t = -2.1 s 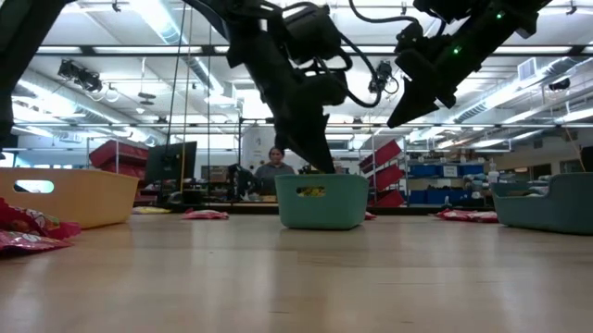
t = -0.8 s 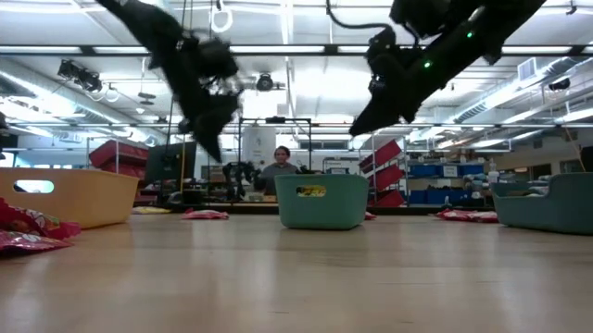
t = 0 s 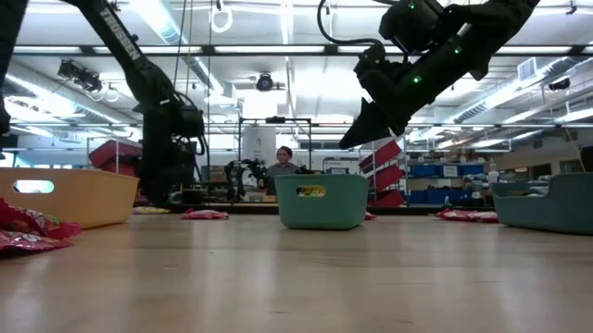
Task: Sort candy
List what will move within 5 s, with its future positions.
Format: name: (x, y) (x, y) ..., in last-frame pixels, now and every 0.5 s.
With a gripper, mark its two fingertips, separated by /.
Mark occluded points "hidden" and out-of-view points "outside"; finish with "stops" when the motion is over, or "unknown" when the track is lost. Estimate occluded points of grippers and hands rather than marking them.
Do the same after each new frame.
yellow candy packet: (149, 211) (147, 211) (145, 212) (145, 212) (145, 212) (148, 209) (152, 207) (205, 175) (253, 156) (276, 168) (299, 180)
robot's left gripper: (150, 202)/(158, 206) (149, 210)/(155, 215) (154, 188)/(154, 188) (172, 169)/(173, 170) (130, 202)/(134, 207) (133, 211)/(138, 214) (145, 206)/(145, 206) (186, 168)/(186, 168) (256, 116)/(256, 116) (294, 132)/(294, 132) (298, 155)/(298, 156)
robot's right gripper: (341, 145)/(341, 145) (341, 146)/(341, 146) (343, 148)/(343, 148) (349, 126)/(349, 126) (348, 124)/(348, 124) (347, 123)/(347, 123) (348, 124)/(348, 124) (358, 130)/(358, 130) (382, 118)/(382, 118) (381, 118)/(381, 118) (380, 112)/(380, 112)

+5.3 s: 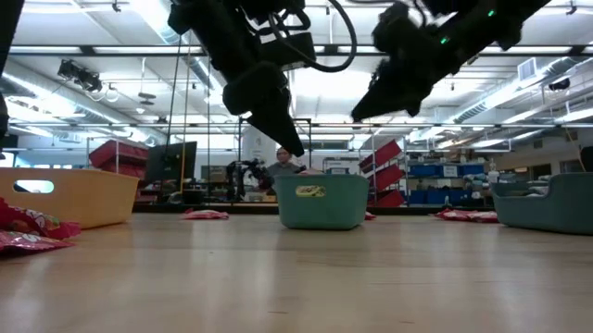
yellow and pink candy packet: hidden hidden hidden hidden hidden hidden hidden hidden (4, 132) (158, 144) (299, 148)
robot's left gripper: (300, 151)/(300, 152) (278, 101)/(278, 101) (231, 108)/(231, 108) (201, 108)/(201, 108) (109, 99)/(109, 99) outside outside outside outside (159, 137)/(159, 137) (295, 117)/(295, 117)
robot's right gripper: (354, 115)/(354, 116) (308, 165)/(308, 165) (314, 189)/(314, 189) (317, 176)/(317, 176) (324, 140)/(325, 140) (324, 119)/(326, 121) (324, 118)/(326, 120) (324, 119)/(326, 120) (324, 119)/(326, 120) (335, 125)/(336, 127) (372, 119)/(373, 120)

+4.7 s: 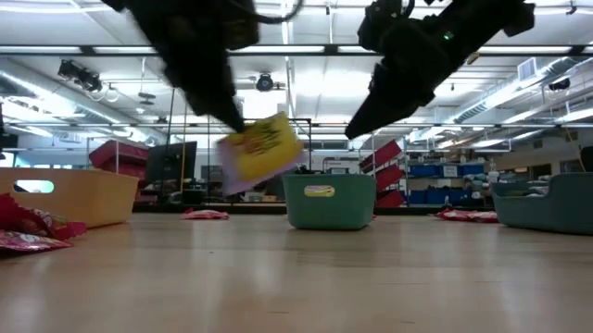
yellow and pink candy packet: (260, 153) (324, 144) (326, 191) stops
red Skittles packet: (20, 242) (20, 242) (20, 242) (20, 242) (20, 242) (20, 242) (20, 242) (28, 242) (47, 240) (66, 238) (78, 237)
robot's left gripper: (243, 130)/(243, 130) (307, 132)/(307, 132) (310, 165)/(314, 157) (284, 137)/(284, 136) (228, 130)/(228, 130) (155, 137)/(154, 137) outside outside outside outside (208, 83)/(208, 83)
robot's right gripper: (349, 133)/(350, 135) (375, 105)/(376, 107) (375, 104)/(376, 105) (329, 144)/(329, 144) (318, 190)/(318, 190) (324, 178)/(324, 178) (322, 144)/(321, 146) (323, 144)/(322, 146) (323, 145)/(322, 146) (336, 101)/(335, 104) (375, 78)/(374, 81)

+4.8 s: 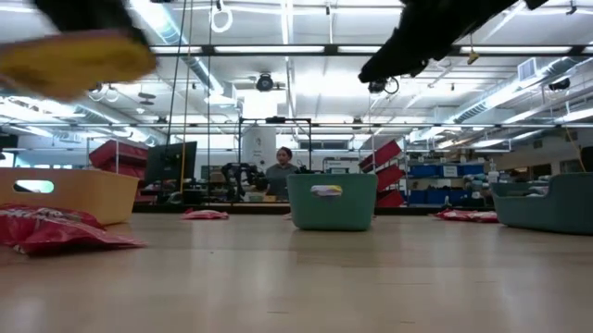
yellow and pink candy packet: (74, 64) (219, 113) (337, 158) (340, 179) (336, 183) stops
robot's left gripper: (108, 70)/(108, 70) (282, 105)/(282, 105) (344, 156)/(344, 156) (348, 172)/(348, 173) (350, 161)/(349, 163) (382, 116)/(382, 116) (343, 86)/(343, 86) (317, 118)/(317, 117) (283, 150)/(283, 150) (266, 143)/(266, 143) (258, 132)/(258, 132)
robot's right gripper: (363, 75)/(362, 79) (383, 93)/(382, 95) (402, 102)/(402, 103) (406, 100)/(406, 101) (406, 100)/(406, 101) (409, 110)/(409, 110) (363, 132)/(363, 132) (327, 172)/(327, 172) (329, 180)/(329, 180) (329, 176)/(329, 176) (326, 171)/(326, 171)

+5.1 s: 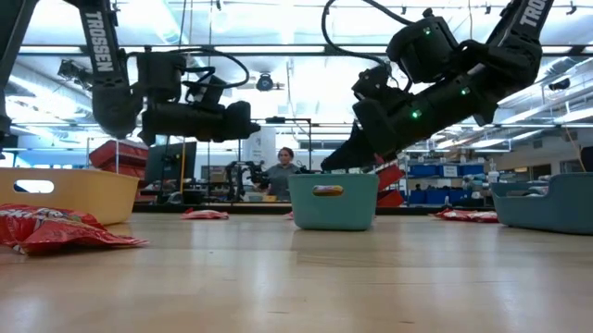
red Skittles packet: (78, 237) (78, 237) (78, 237) (78, 237) (78, 237) (78, 237) (78, 237) (78, 237) (78, 237) (71, 233) (63, 229)
robot's left gripper: (260, 128)/(260, 128) (261, 132)/(261, 132) (261, 139)/(261, 139) (258, 135)/(258, 135) (259, 136)/(259, 136) (265, 135)/(265, 135) (239, 145)/(239, 145) (182, 179)/(179, 179) (151, 158)/(134, 150) (84, 210)/(46, 207) (68, 237)/(32, 239)
robot's right gripper: (323, 166)/(323, 166) (325, 171)/(325, 171) (324, 170)/(324, 170) (324, 170)/(324, 170) (325, 171)/(325, 171) (326, 173)/(326, 173) (325, 173)/(326, 173) (323, 171)/(326, 172) (322, 170)/(326, 171) (316, 160)/(320, 162) (307, 147)/(309, 148)

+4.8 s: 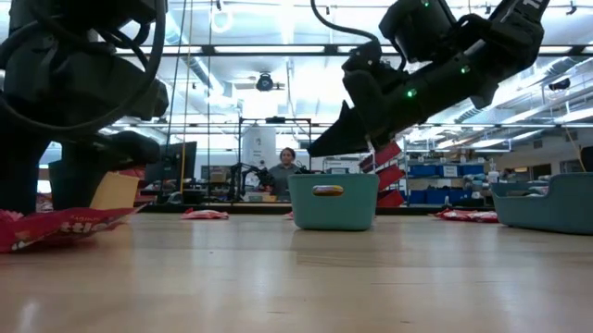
yellow plastic basket: (65, 198) (65, 198) (65, 198) (65, 198) (65, 198) (65, 198) (87, 198) (109, 199) stops
red Skittles packet: (61, 228) (66, 230) (70, 233) (85, 228) (111, 164) (103, 148) hidden hidden hidden hidden hidden
robot's left gripper: (63, 242)/(16, 244) (77, 206)/(76, 206) (98, 183)/(86, 180) (101, 248)/(65, 246) (138, 155)/(138, 155) (92, 131)/(92, 131) (125, 186)/(125, 186) (134, 184)/(136, 184) (152, 151)/(154, 146) (68, 143)/(53, 131) (13, 197)/outside

